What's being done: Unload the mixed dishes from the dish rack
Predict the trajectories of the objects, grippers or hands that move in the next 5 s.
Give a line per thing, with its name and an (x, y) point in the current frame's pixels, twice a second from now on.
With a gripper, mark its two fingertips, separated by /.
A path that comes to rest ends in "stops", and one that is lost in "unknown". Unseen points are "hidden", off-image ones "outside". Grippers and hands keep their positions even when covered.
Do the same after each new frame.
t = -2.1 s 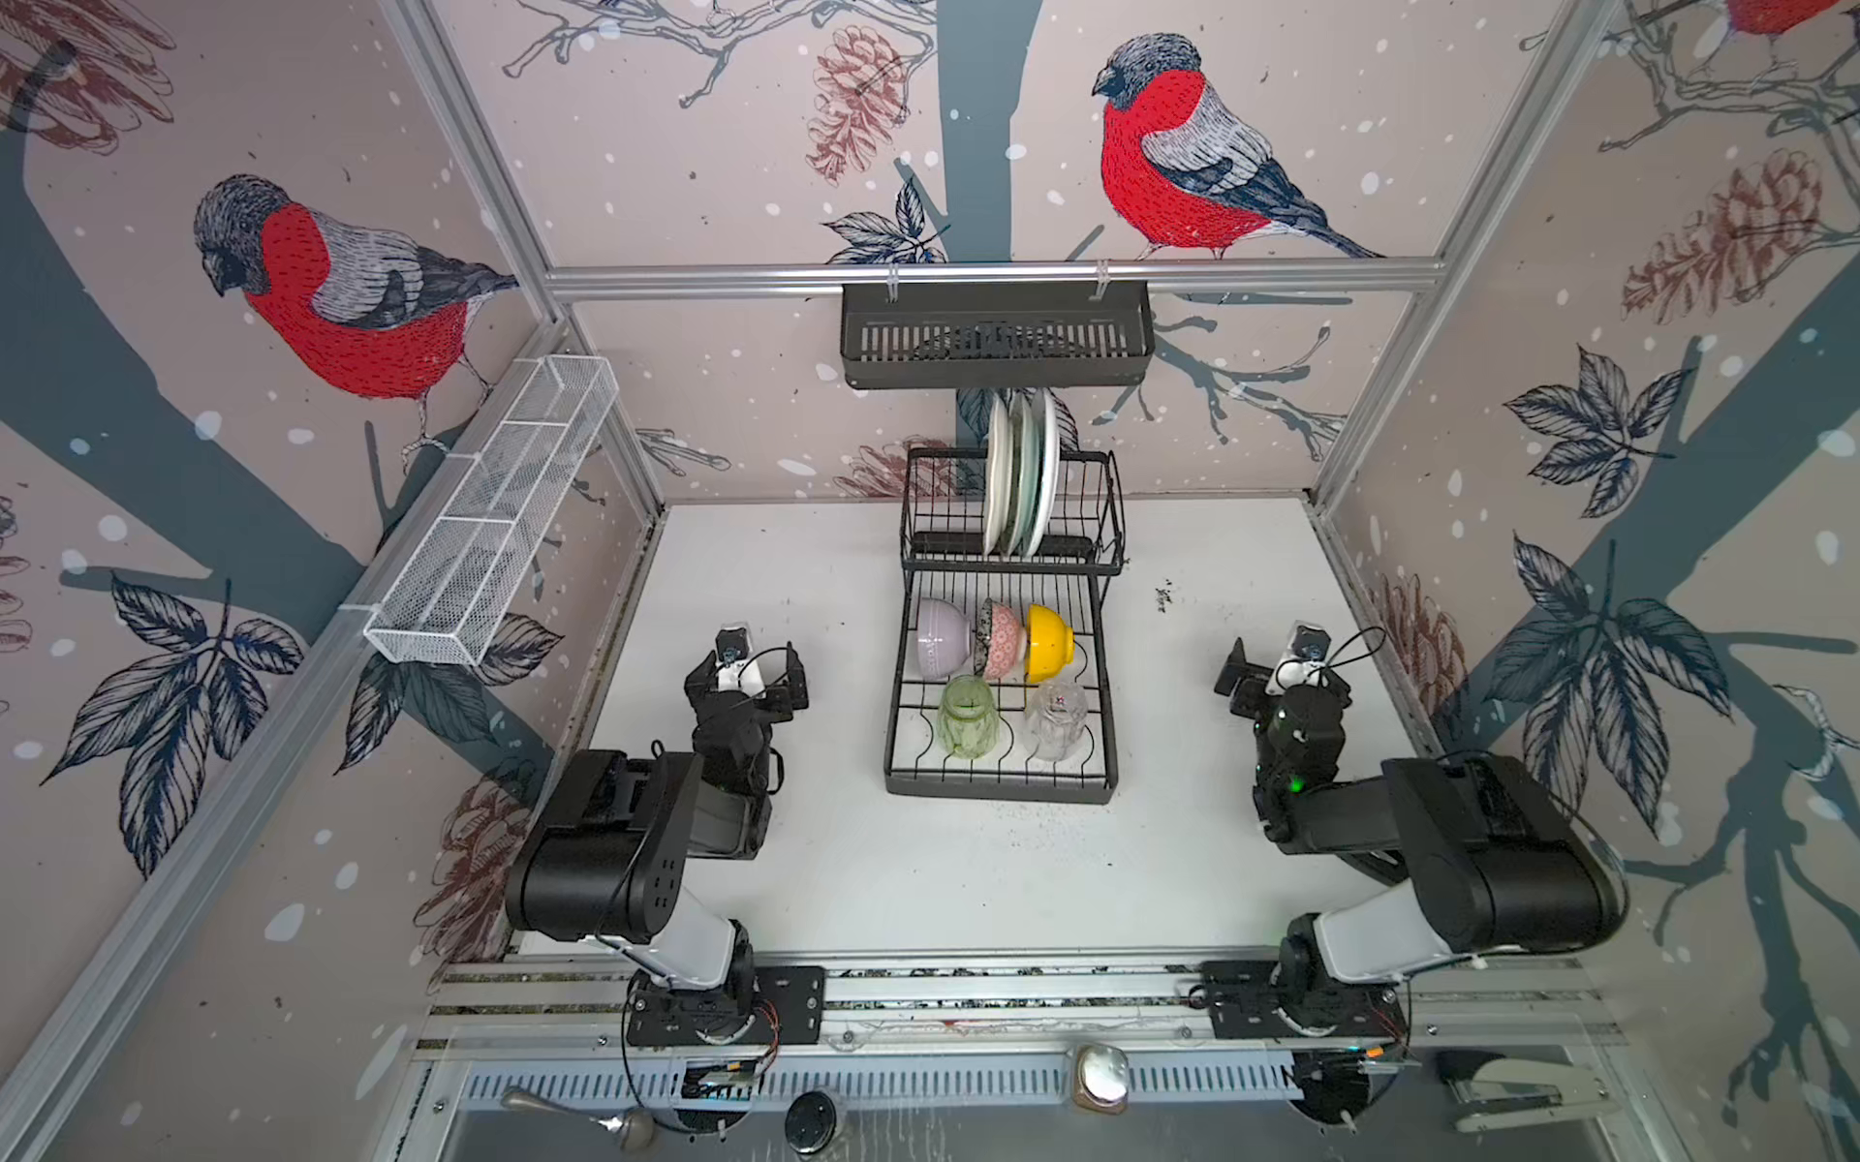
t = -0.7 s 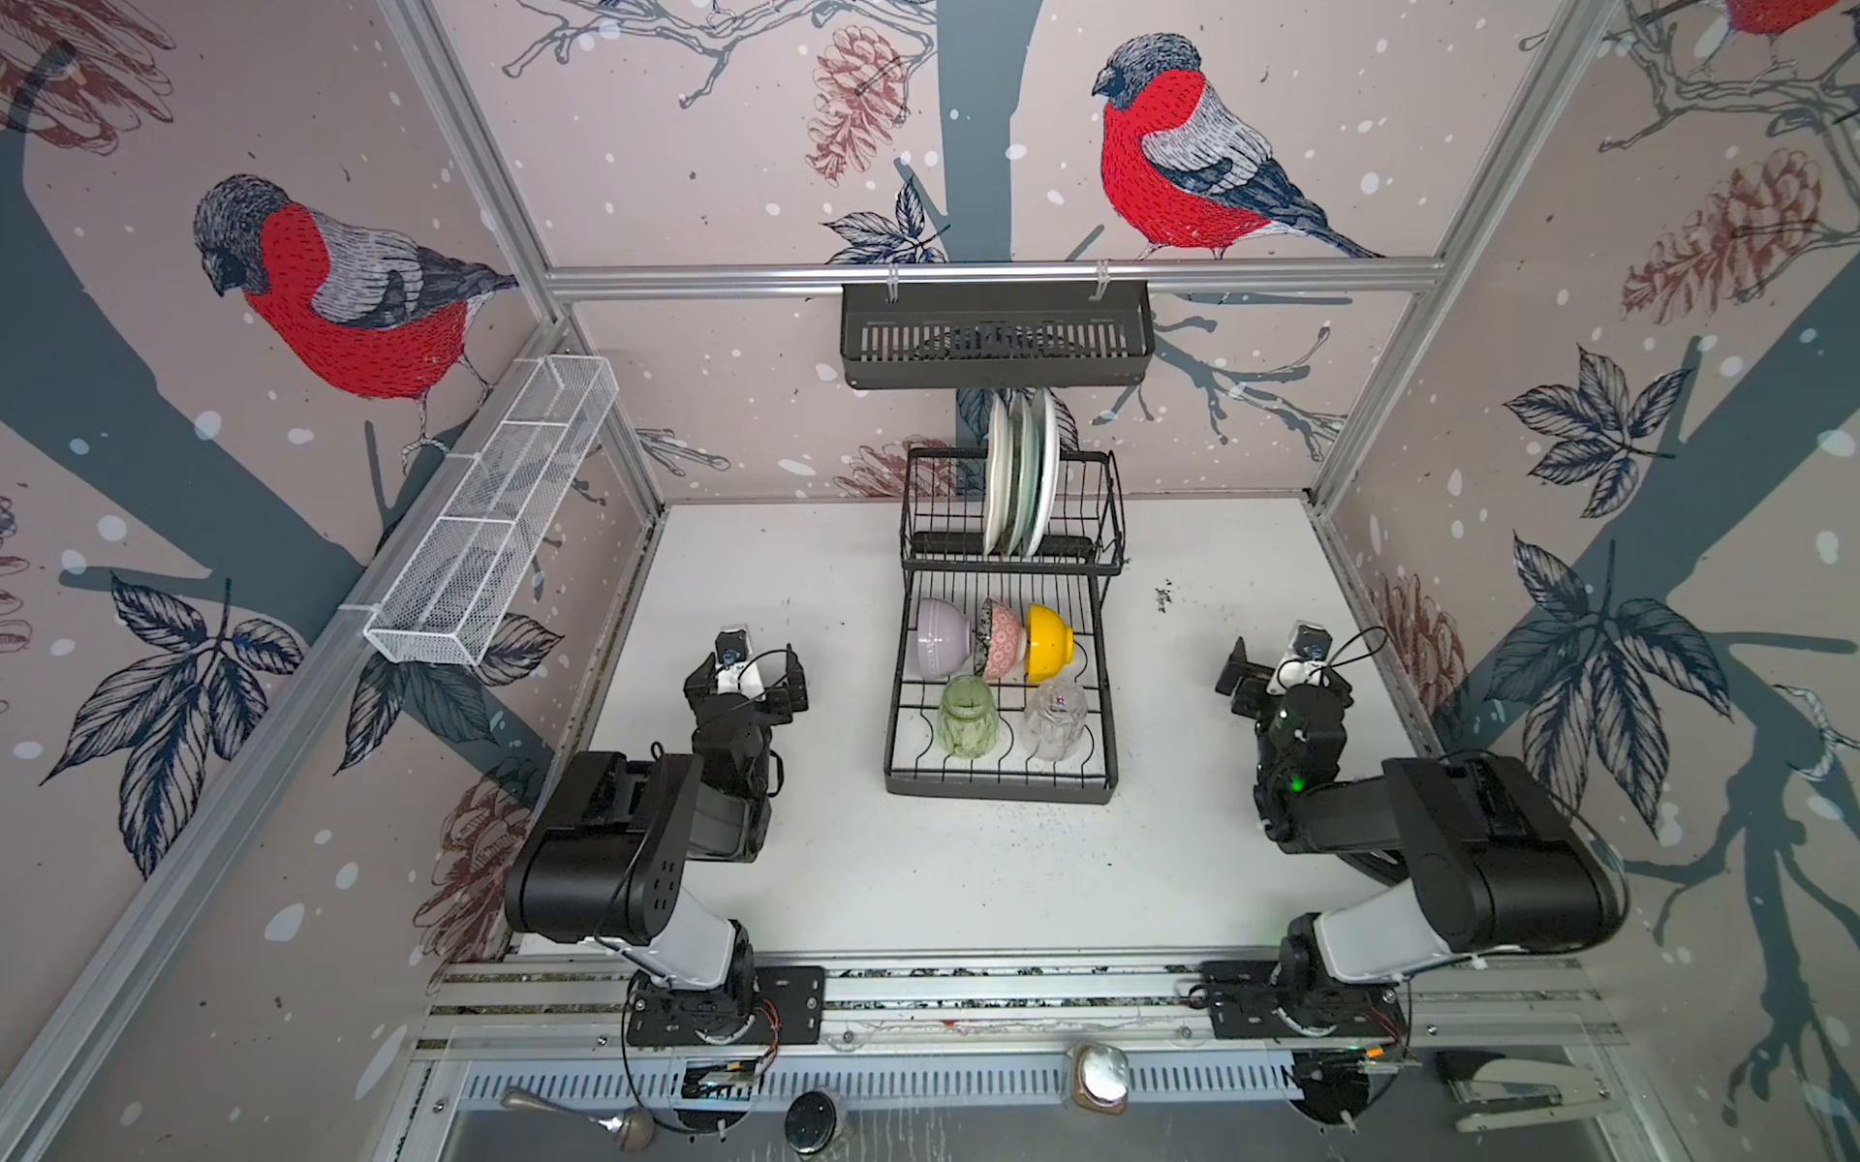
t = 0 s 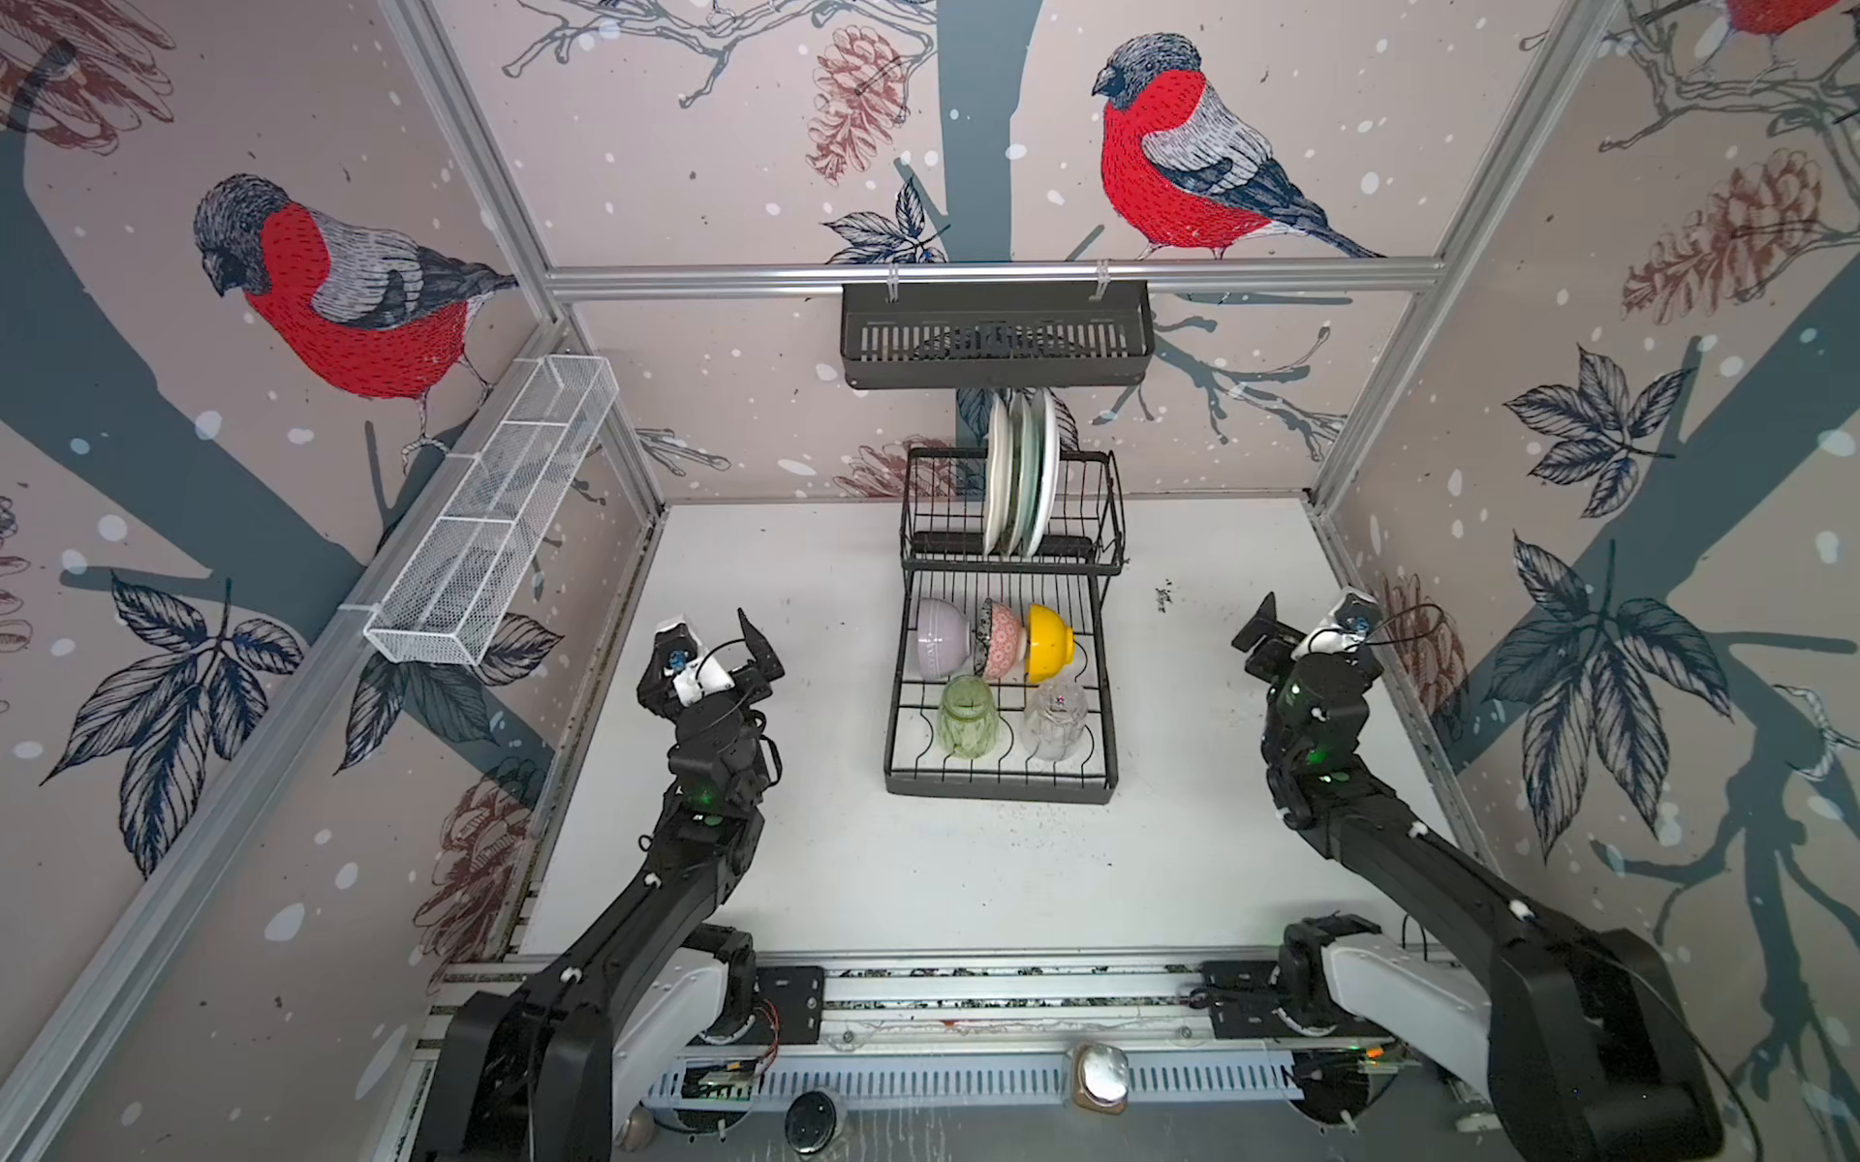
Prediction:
left gripper: (651, 645)/(741, 610) (675, 681)/(778, 641) (724, 697)/(836, 665) (736, 710)/(849, 680) (729, 720)/(843, 688) (727, 720)/(840, 688) (727, 720)/(840, 688) (737, 717)/(851, 685) (748, 713)/(862, 681) (820, 712)/(906, 687) (921, 707)/(971, 696)
right gripper: (1270, 593)/(1366, 625) (1189, 626)/(1268, 650) (1081, 682)/(1125, 682) (1033, 710)/(1068, 703) (1023, 700)/(1058, 697) (1029, 700)/(1061, 697) (1035, 700)/(1064, 697) (1043, 692)/(1073, 688) (1052, 683)/(1083, 678) (1056, 671)/(1089, 668) (1058, 657)/(1093, 657)

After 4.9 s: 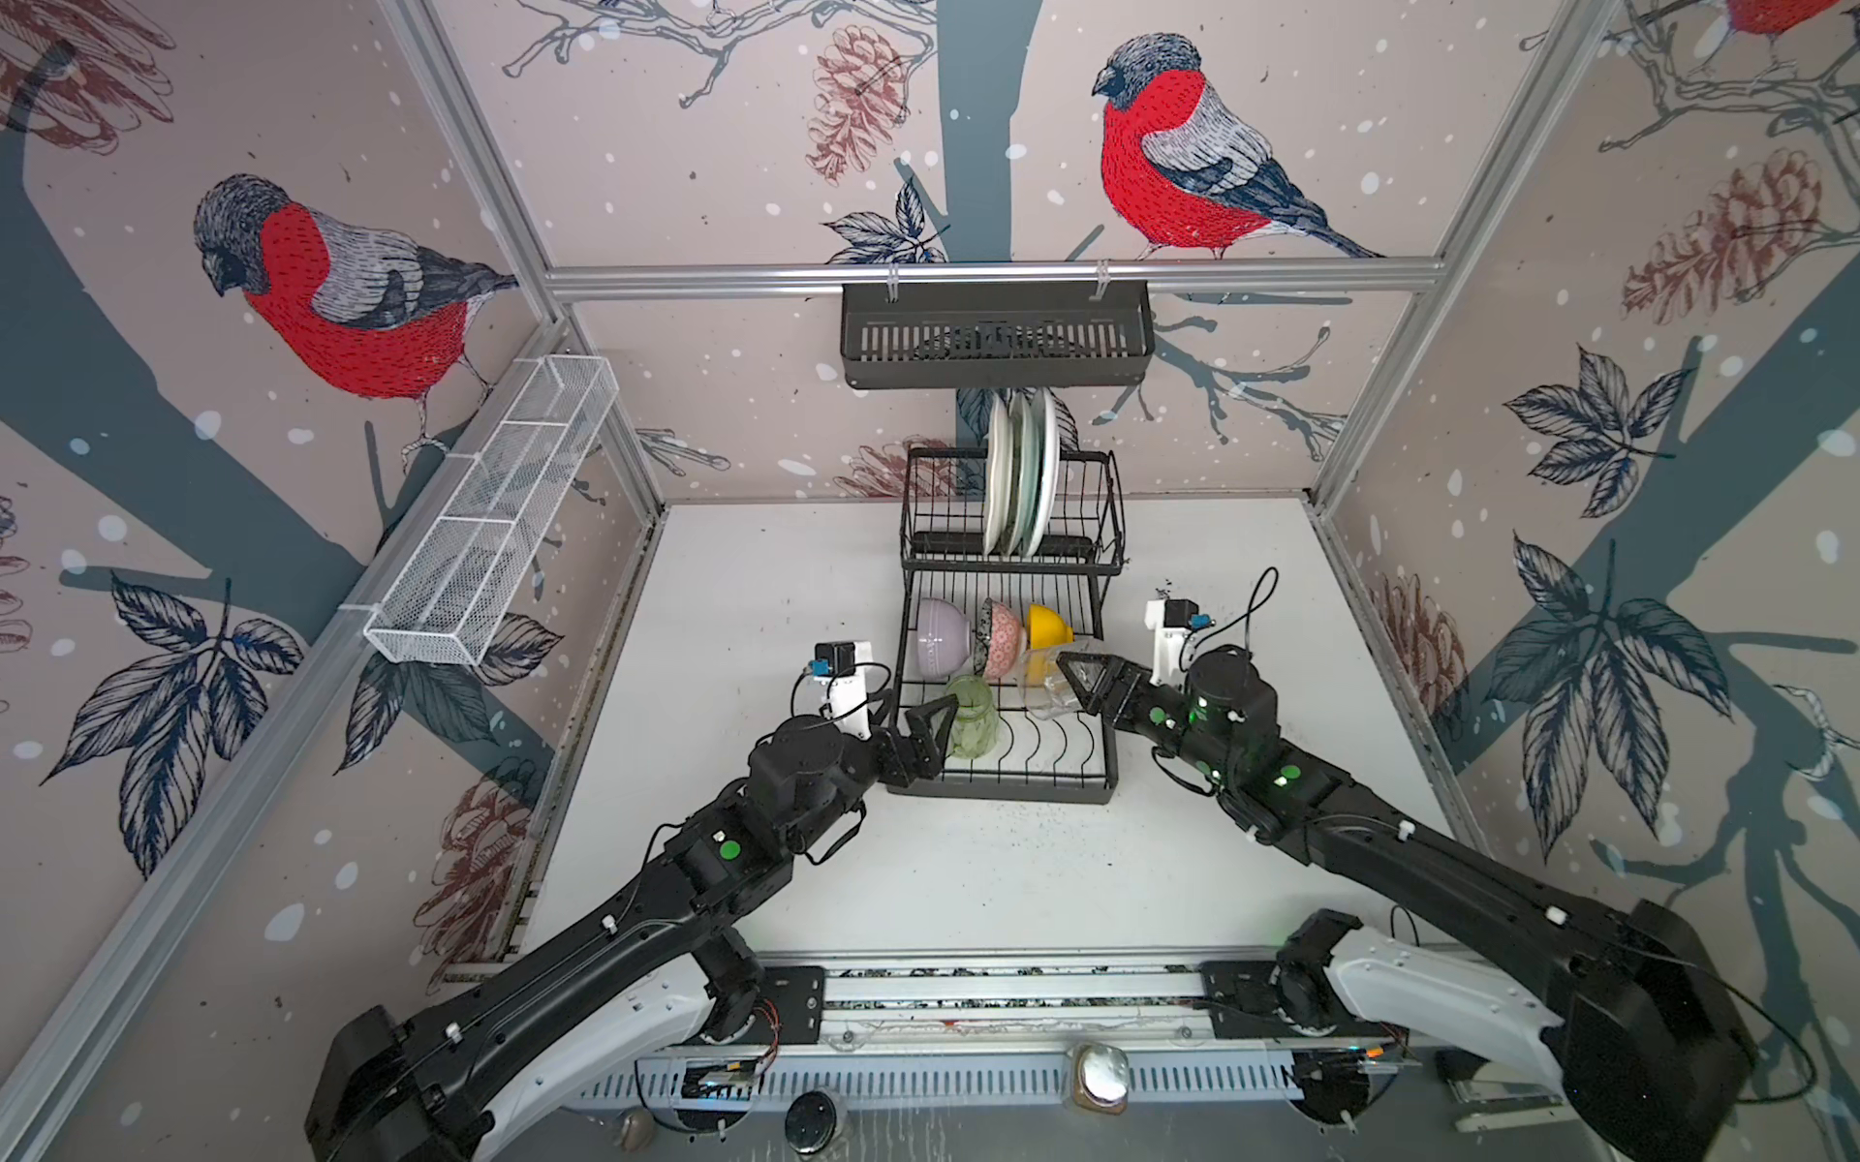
clear glass cup: (1064, 688) (1060, 669) (1057, 658) (1051, 653) (1048, 651) (1043, 651) (1017, 654) (921, 639) (805, 613) hidden hidden
left gripper: (910, 712)/(959, 697) (965, 688)/(1015, 688) (1003, 674)/(1047, 677) (1017, 673)/(1064, 675) (1028, 669)/(1072, 672) (1032, 671)/(1069, 674) (1006, 671)/(1040, 674) (904, 651)/(933, 648) (799, 605)/(828, 608) (759, 571)/(789, 571) (750, 558)/(785, 555)
right gripper: (1058, 659)/(1093, 659) (1060, 647)/(1097, 650) (1065, 641)/(1101, 644) (1061, 635)/(1099, 638) (1060, 632)/(1099, 636) (1058, 630)/(1099, 636) (1052, 654)/(1096, 657) (1084, 668)/(1125, 674) (1129, 690)/(1186, 695) (1147, 711)/(1211, 713) (1153, 730)/(1217, 730)

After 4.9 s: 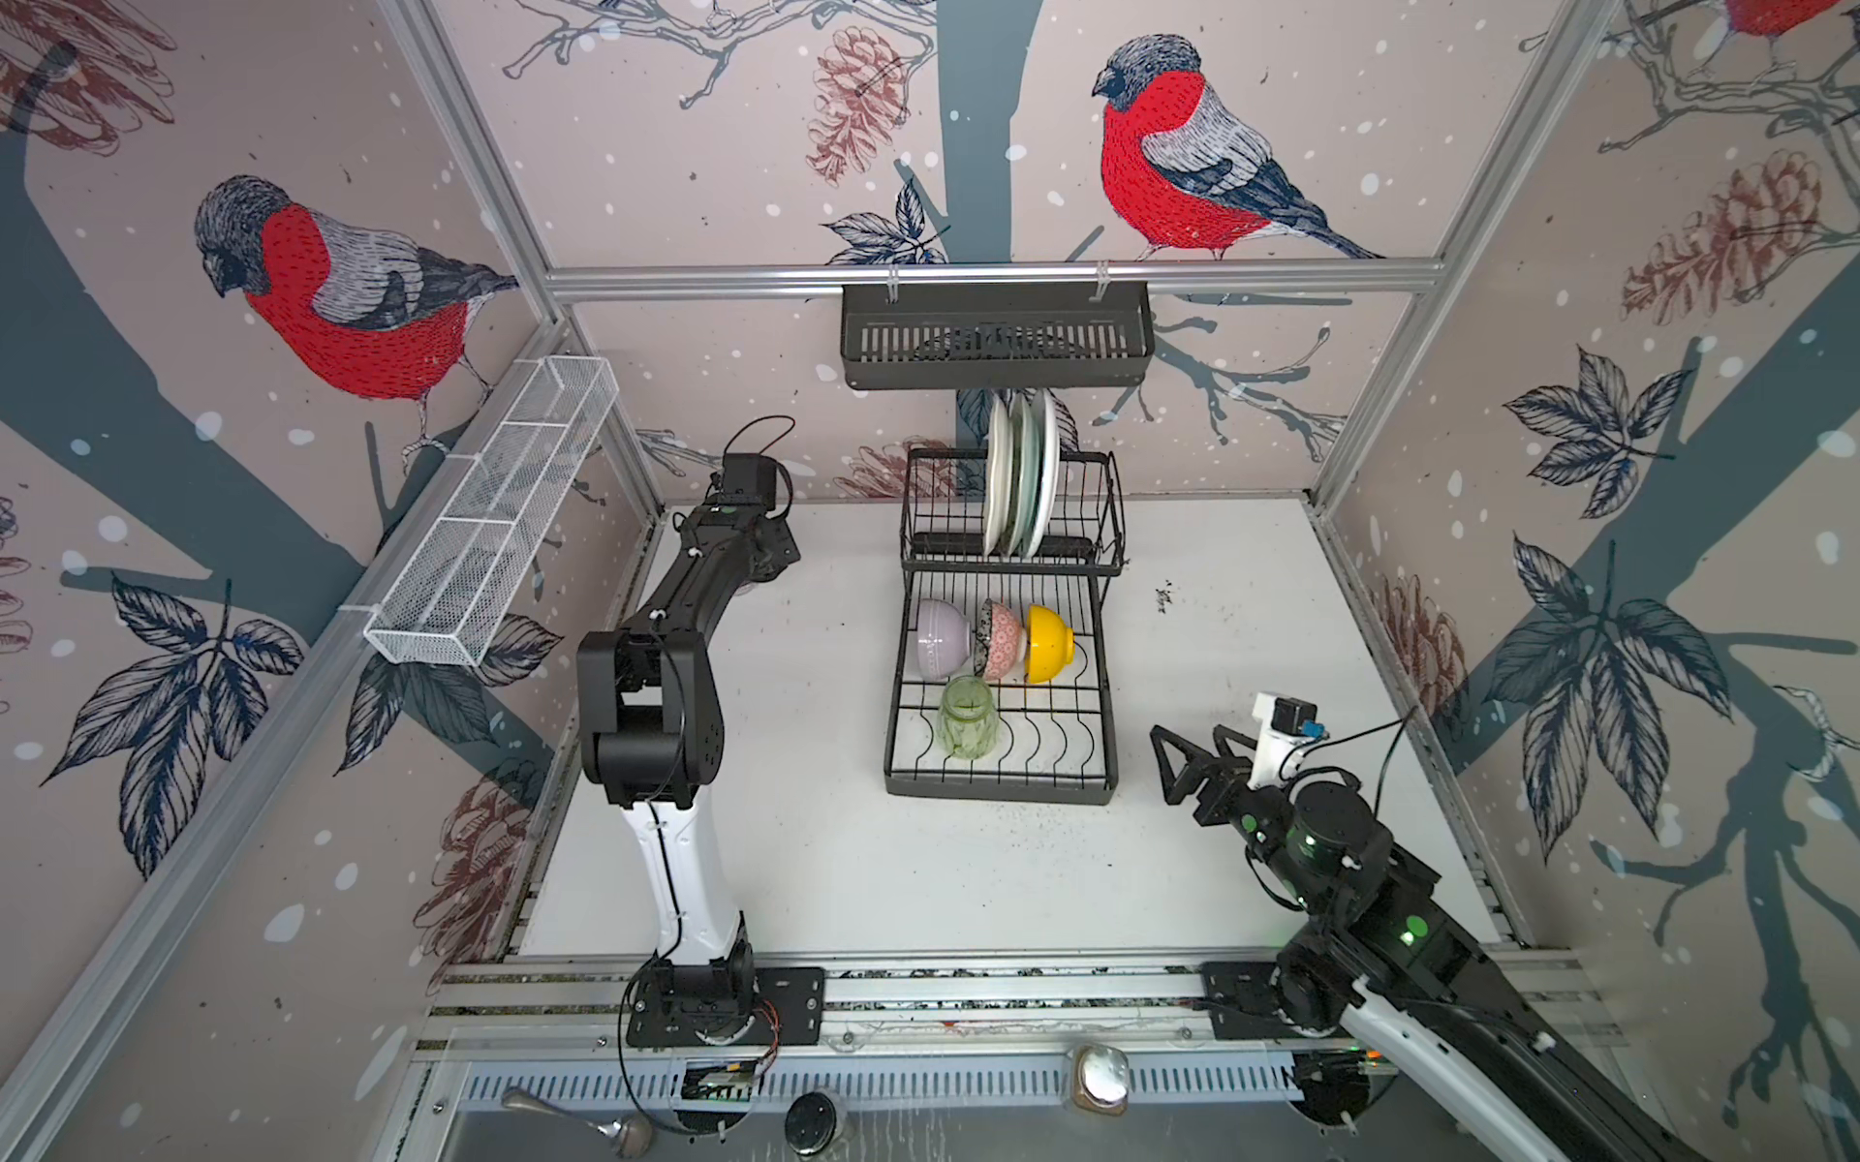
left gripper: (750, 555)/(785, 552) (750, 569)/(785, 566) (756, 571)/(796, 569) (780, 596)/(821, 597) (810, 649)/(842, 648) (814, 662)/(848, 659) (820, 669)/(856, 665) (826, 674)/(864, 668) (830, 673)/(870, 667) (833, 674)/(877, 666) (843, 674)/(887, 663)
right gripper: (1154, 729)/(1218, 729) (1150, 733)/(1214, 733) (1136, 736)/(1199, 735) (1092, 740)/(1149, 738) (996, 736)/(1039, 734) (938, 726)/(976, 721) (927, 719)/(966, 712) (928, 711)/(968, 703) (933, 709)/(971, 700) (942, 702)/(975, 695) (970, 684)/(1000, 680)

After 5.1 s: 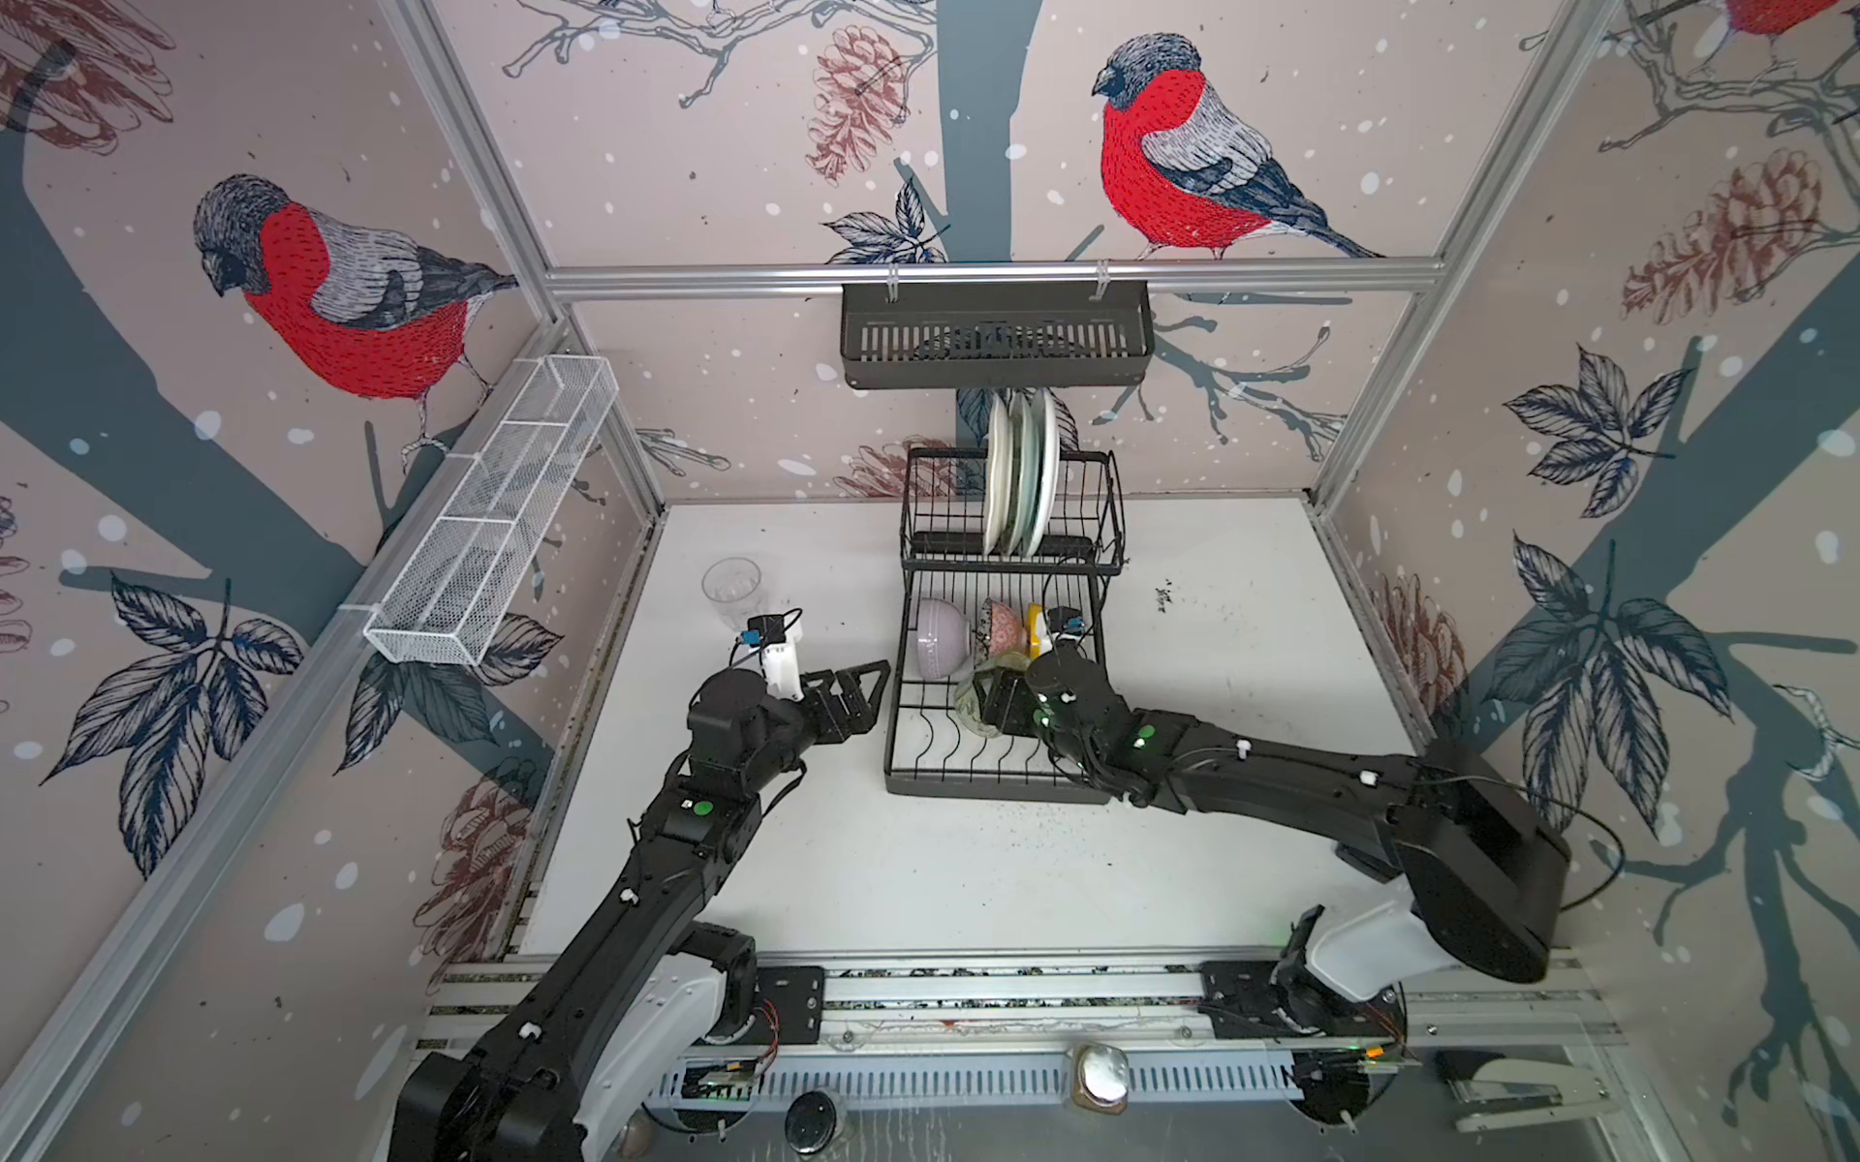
green glass cup: (985, 703) (1032, 691) (1056, 677) (1057, 668) (1053, 665) (1045, 662) (1038, 662) (1029, 665) (979, 668) (878, 642) hidden
left gripper: (846, 674)/(889, 662) (881, 662)/(930, 658) (934, 673)/(983, 674) (967, 670)/(1013, 673) (988, 668)/(1031, 668) (998, 665)/(1041, 665) (1006, 665)/(1046, 665) (1006, 668)/(1040, 671) (965, 677)/(997, 680) (875, 645)/(905, 646) (828, 604)/(854, 604)
right gripper: (976, 680)/(1006, 677) (1020, 664)/(1053, 664) (1044, 654)/(1079, 655) (1048, 644)/(1086, 648) (1054, 641)/(1092, 647) (1052, 638)/(1090, 644) (1049, 633)/(1090, 642) (1046, 645)/(1090, 651) (1049, 648)/(1093, 654) (1071, 655)/(1115, 661) (1101, 674)/(1145, 683)

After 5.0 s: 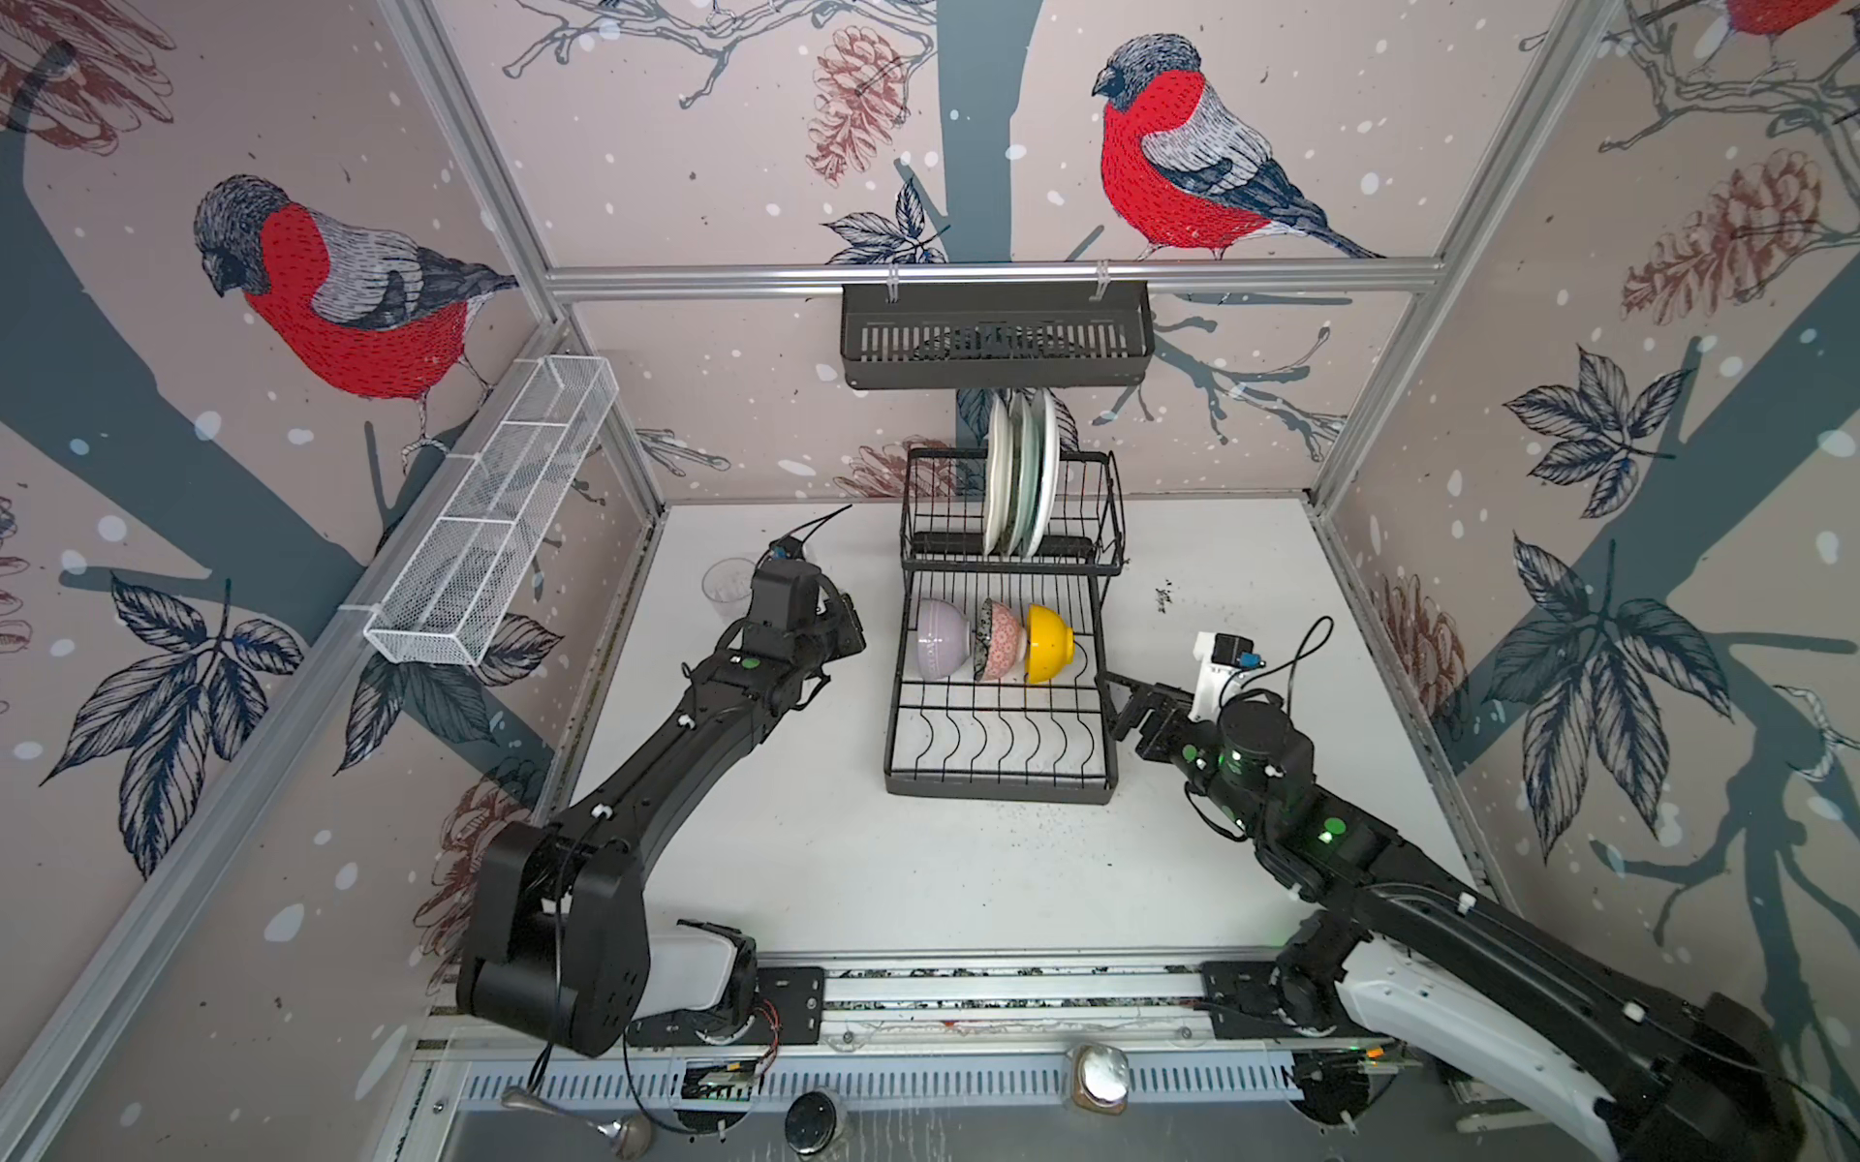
left gripper: (828, 604)/(854, 604) (834, 566)/(866, 566) (840, 566)/(875, 564) (842, 571)/(877, 568) (850, 556)/(887, 551) (842, 558)/(880, 556) (846, 580)/(882, 580) (875, 645)/(913, 657) stops
right gripper: (1101, 674)/(1145, 683) (1107, 686)/(1157, 694) (1119, 697)/(1180, 706) (1117, 700)/(1180, 706) (1107, 705)/(1171, 711) (1108, 702)/(1168, 710) (1102, 695)/(1153, 702) (1067, 691)/(1107, 691) (1038, 671)/(1069, 668) (1023, 662)/(1058, 659) (1023, 657)/(1058, 654)

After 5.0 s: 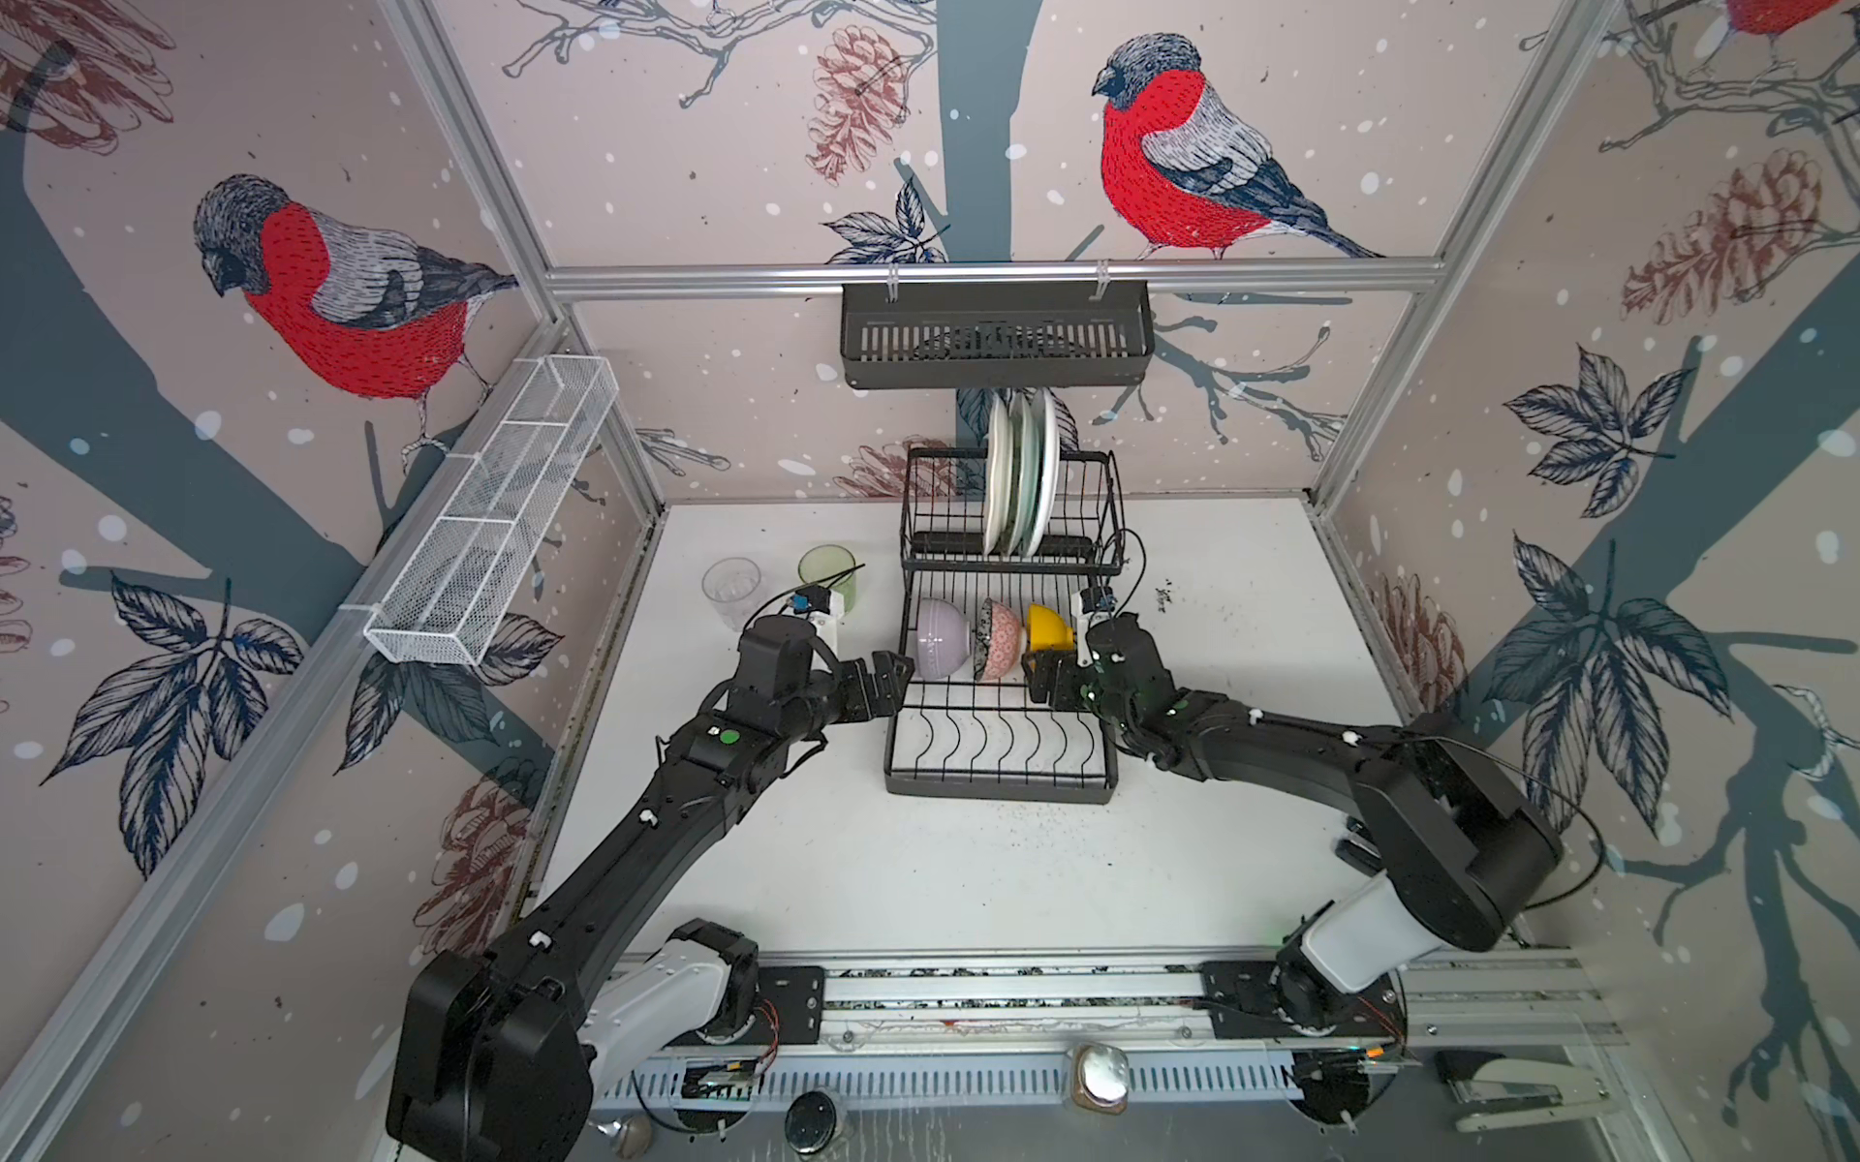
yellow bowl: (1049, 642) (1047, 642) (1046, 640) (1050, 639) (1054, 640) (1057, 642) (1050, 646) (1038, 652) (1025, 660) (1014, 668) (1011, 668)
left gripper: (878, 657)/(915, 662) (878, 654)/(918, 662) (878, 654)/(918, 662) (878, 654)/(918, 662) (882, 656)/(922, 664) (887, 658)/(928, 667) (901, 659)/(943, 668) (920, 659)/(962, 668) (941, 660)/(983, 670) (965, 660)/(1005, 673) (976, 654)/(1014, 668)

